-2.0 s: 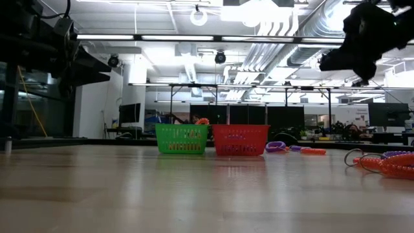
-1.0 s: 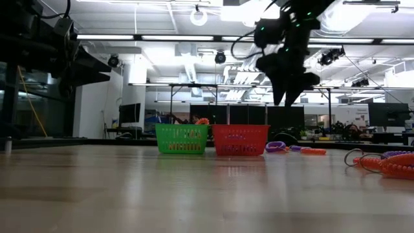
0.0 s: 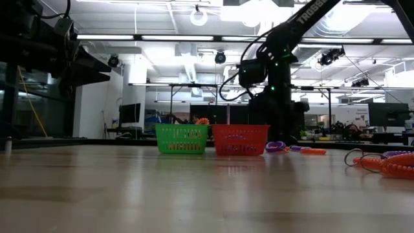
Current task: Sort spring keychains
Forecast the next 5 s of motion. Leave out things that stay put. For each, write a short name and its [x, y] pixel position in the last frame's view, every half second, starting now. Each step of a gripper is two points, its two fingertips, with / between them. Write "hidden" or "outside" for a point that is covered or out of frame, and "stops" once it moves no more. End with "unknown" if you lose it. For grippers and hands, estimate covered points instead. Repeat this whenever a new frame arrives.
robot's right gripper: [277, 142]/[286, 141] [275, 141]/[281, 141] [274, 142]/[280, 142] [282, 148]/[289, 148] [282, 150]/[289, 150] [282, 148]/[289, 148] [281, 144]/[288, 144] [277, 145]/[284, 145] [278, 146]/[283, 146] [280, 146]/[281, 146] [280, 142]/[280, 142]

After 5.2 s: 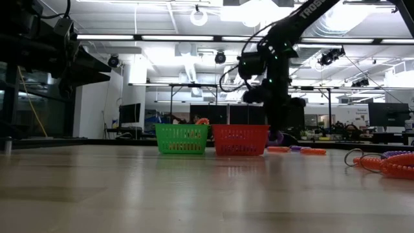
purple spring keychain: [274, 138] [252, 105] [238, 95] [238, 119] [238, 135] stops
robot's right gripper: [275, 134]/[275, 134] [252, 97]/[252, 97] [238, 85]/[238, 85] [239, 115]/[239, 116] [243, 117]/[250, 119] [263, 118]/[271, 116] [282, 130]/[292, 128] [305, 136]/[319, 135] [303, 143]/[318, 143] [304, 153]/[320, 153] [305, 153]/[321, 153]

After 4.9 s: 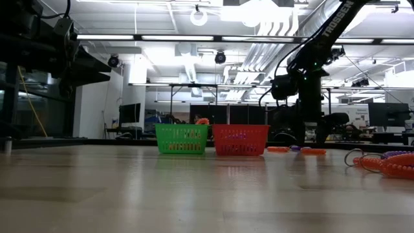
purple spring keychain: [300, 148] [301, 148] [303, 148] [302, 147] [298, 133] [274, 116] [251, 99] [241, 117] [243, 130] [244, 133] [244, 134]
robot's right gripper: [305, 153]/[320, 153] [307, 154]/[317, 154] [310, 154]/[313, 154] [310, 152]/[311, 152] [304, 134]/[305, 134] [274, 110]/[275, 111] [251, 97]/[252, 97] [246, 123]/[247, 124] [244, 127]/[251, 131] [245, 98]/[255, 106] [272, 105]/[284, 110]

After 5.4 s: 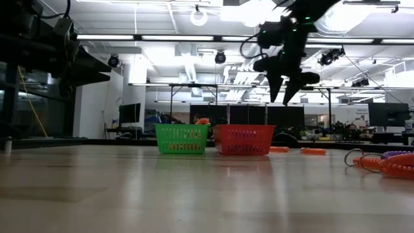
orange spring keychain: [278, 150] [278, 150] [278, 150] [280, 150] [282, 150] [284, 148] [283, 141] [258, 109] [218, 82] [199, 101] [192, 119]
robot's right gripper: [273, 102]/[284, 105] [281, 129]/[291, 129] [284, 140]/[294, 140] [285, 151]/[295, 151] [290, 157]/[295, 157] [291, 153]/[292, 153] [289, 141]/[290, 141] [264, 111]/[265, 112] [223, 86]/[223, 87] [195, 96]/[195, 96] [200, 120]/[200, 120]

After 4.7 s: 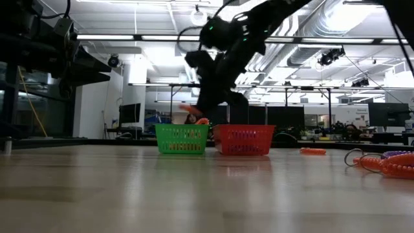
orange spring keychain: [191, 109] [193, 125] [195, 133] stops
robot's right gripper: [197, 111]/[197, 112] [200, 125]/[200, 125] [200, 127]/[201, 127] [199, 101]/[207, 104] [242, 105]/[248, 105] [282, 112]/[292, 111] [311, 136]/[323, 136] [304, 143]/[314, 143] [306, 157]/[315, 156] [309, 157]/[313, 157] [311, 158]/[312, 157]

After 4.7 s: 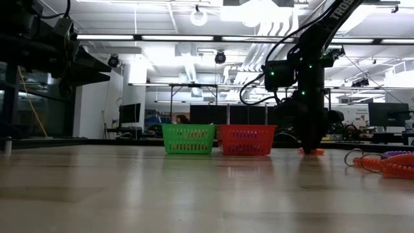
orange spring keychain: [311, 151] [311, 151] [281, 128] [250, 104] [209, 91] [197, 96] [200, 112] [198, 135] stops
robot's right gripper: [310, 157]/[313, 157] [311, 157]/[312, 157] [292, 138]/[293, 138] [249, 100]/[250, 101] [204, 78]/[205, 79] [197, 93]/[198, 94] [201, 108]/[202, 108] [198, 108]/[202, 111] [225, 103]/[231, 106] [262, 91]/[266, 94] [320, 105]/[325, 107]

